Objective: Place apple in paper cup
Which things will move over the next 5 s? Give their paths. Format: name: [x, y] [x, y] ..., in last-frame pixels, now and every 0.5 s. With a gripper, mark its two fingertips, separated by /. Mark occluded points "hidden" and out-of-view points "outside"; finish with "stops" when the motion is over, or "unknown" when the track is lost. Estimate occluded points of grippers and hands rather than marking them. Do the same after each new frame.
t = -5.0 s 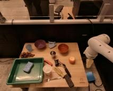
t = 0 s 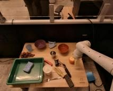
red-orange apple: [72, 60] [71, 60] [71, 59] [71, 59] [70, 58] [70, 58] [70, 57] [69, 57] [69, 56] [69, 56] [68, 55]
robot's right gripper: [75, 64]/[71, 54] [74, 64]/[71, 55] [74, 64]/[70, 55] [74, 64]/[70, 55] [74, 64]/[70, 54] [74, 64]/[70, 54] [73, 64]/[69, 54] [72, 63]/[69, 56] [71, 59]/[71, 57] [70, 56]/[69, 56] [67, 55]/[67, 54]

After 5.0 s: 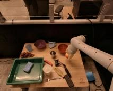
red-orange apple: [68, 55] [66, 54] [64, 54] [62, 53] [60, 52] [58, 51] [56, 50] [54, 50] [52, 49] [50, 48] [48, 47]
robot's right gripper: [67, 55]/[67, 54] [65, 53]/[64, 52] [63, 52]/[63, 51] [61, 52]/[60, 51] [59, 51]/[58, 50] [57, 51]/[57, 49] [56, 49]/[55, 48] [55, 48]/[54, 47] [53, 47]/[53, 47] [51, 47]/[50, 46] [47, 46]/[47, 46]

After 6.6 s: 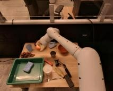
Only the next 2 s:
red-orange apple: [38, 47] [40, 51] [41, 55] [42, 59] [44, 63]
robot's right gripper: [38, 47]/[37, 46] [38, 52]/[37, 51] [40, 55]/[39, 55] [41, 59]/[41, 59] [43, 62]/[42, 62]

